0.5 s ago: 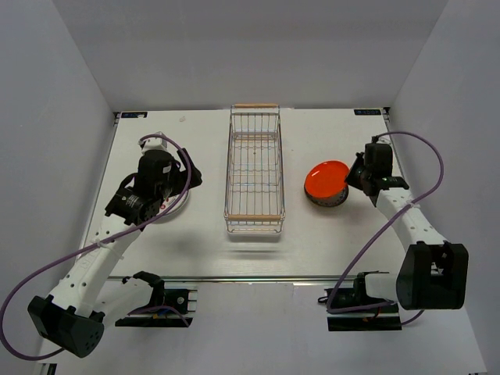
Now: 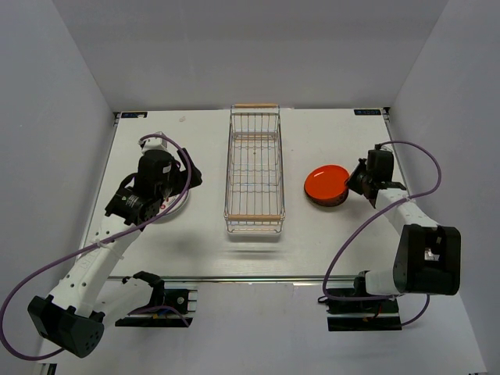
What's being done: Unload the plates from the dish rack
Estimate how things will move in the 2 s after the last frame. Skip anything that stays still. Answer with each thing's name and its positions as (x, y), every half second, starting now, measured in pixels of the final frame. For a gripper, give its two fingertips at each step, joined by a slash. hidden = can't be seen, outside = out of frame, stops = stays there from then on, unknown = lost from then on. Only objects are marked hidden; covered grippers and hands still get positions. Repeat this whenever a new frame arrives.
robot's left gripper: (174, 181)/(199, 172) (174, 181)/(199, 172) (175, 181)/(200, 173) (167, 175)/(193, 166) (153, 177)/(179, 165)
robot's right gripper: (347, 181)/(348, 182) (344, 180)/(354, 186) (334, 183)/(354, 193) (345, 158)/(367, 167) (345, 163)/(368, 170)

